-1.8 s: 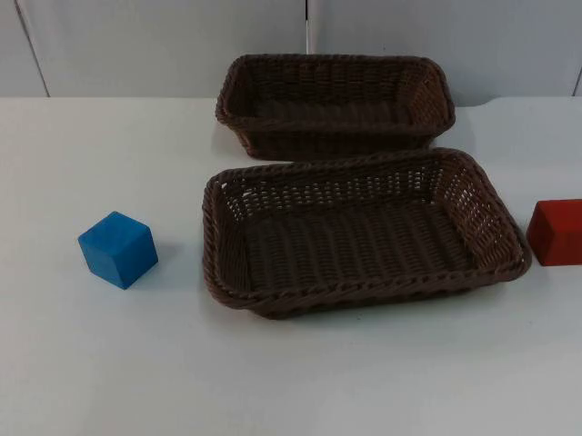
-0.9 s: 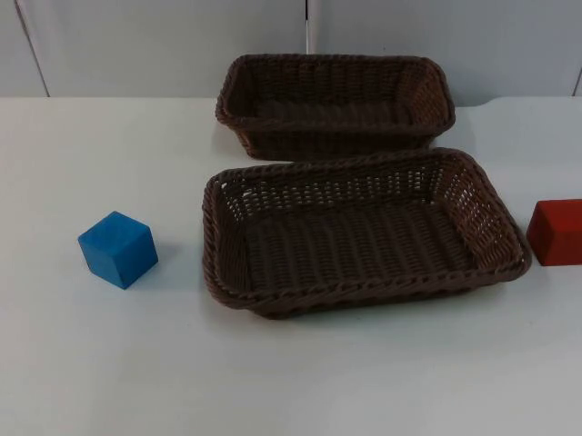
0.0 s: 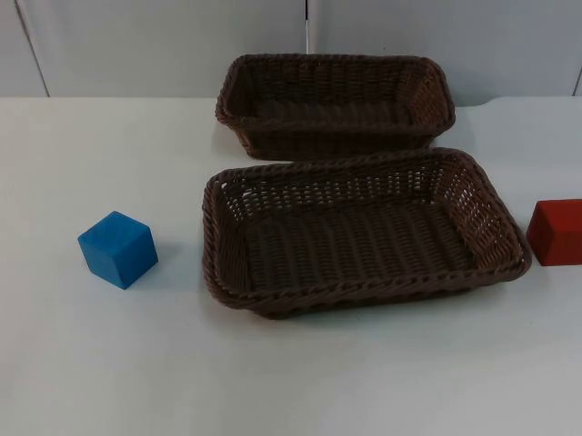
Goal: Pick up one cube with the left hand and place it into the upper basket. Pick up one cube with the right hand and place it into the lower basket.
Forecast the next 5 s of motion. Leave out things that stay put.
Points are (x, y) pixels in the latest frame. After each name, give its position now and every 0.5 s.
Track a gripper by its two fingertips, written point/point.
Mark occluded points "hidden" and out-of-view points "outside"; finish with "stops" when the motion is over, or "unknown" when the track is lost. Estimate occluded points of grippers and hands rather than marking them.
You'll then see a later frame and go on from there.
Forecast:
robot's left gripper: outside outside outside/(29, 57) (68, 18)/(154, 15) (255, 32)/(332, 39) (425, 64)/(503, 95) (567, 115)/outside outside (580, 189)/outside (569, 181)/outside (557, 207)/outside

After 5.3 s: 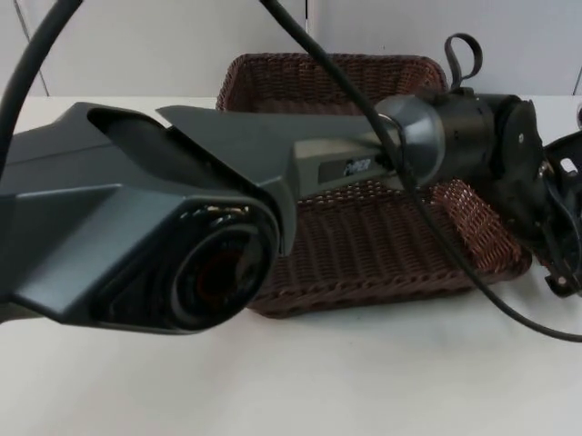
red cube: hidden hidden (577, 223) hidden hidden (446, 42) (339, 5) (293, 0) hidden (296, 68) (295, 103)
robot's left gripper: (554, 214)/outside (564, 225)/outside outside outside outside (429, 29)/(465, 41) outside outside outside (278, 67)/(308, 68) (277, 93)/(306, 95)

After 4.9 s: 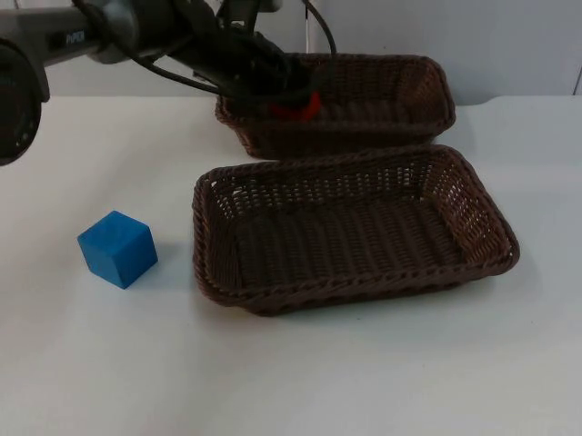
red cube: (295, 102) (295, 107) (296, 112) stops
robot's left gripper: (277, 94)/(306, 96) (273, 94)/(312, 97) (271, 49)/(327, 50) outside outside outside outside outside outside outside outside

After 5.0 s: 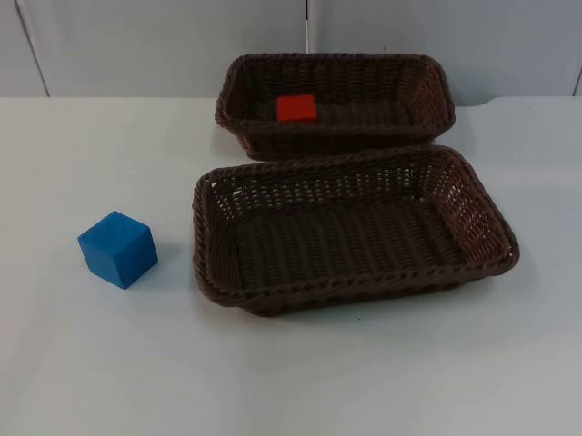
robot's right gripper: outside outside outside outside outside outside (341, 50)/(400, 20) (165, 184)/(213, 137) (93, 246)/(145, 196) (87, 262)/(141, 214) (88, 259)/(138, 215)

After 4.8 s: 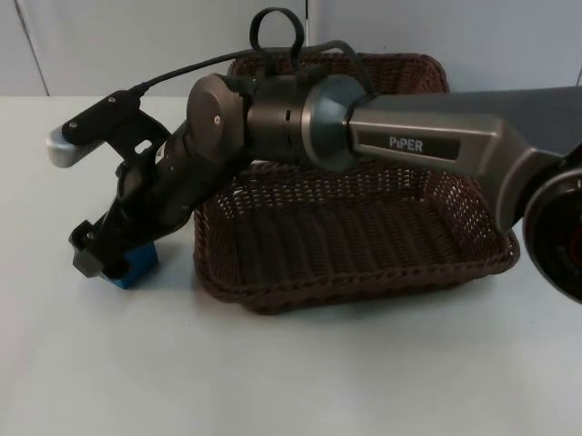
blue cube: (118, 249) (119, 244) (84, 132) (116, 104) (169, 71) (227, 14) (293, 45) (347, 121) (373, 169) (378, 201) (377, 230)
robot's right gripper: (85, 260)/(140, 213) (100, 250)/(129, 225) (59, 129)/(94, 105) (90, 113)/(121, 85) (129, 80)/(160, 53) outside (260, 26)/(291, 4) (340, 121)/(372, 101) (359, 169)/(391, 149) (365, 197)/(398, 177) (364, 231)/(397, 214)

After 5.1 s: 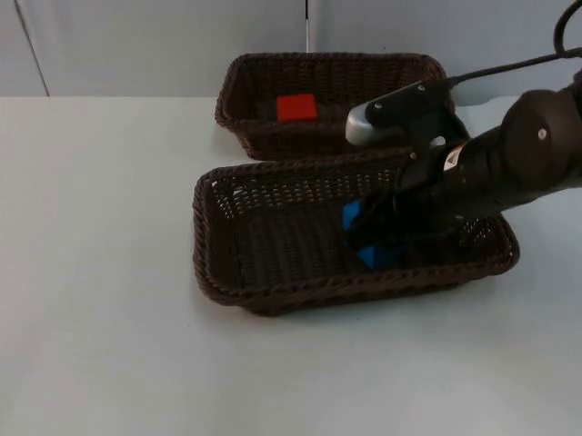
robot's right gripper: (364, 230)/(397, 213) (346, 170)/(414, 144) (369, 66)/(447, 43) (408, 33)/(487, 4) (537, 33)/outside outside outside outside outside outside outside

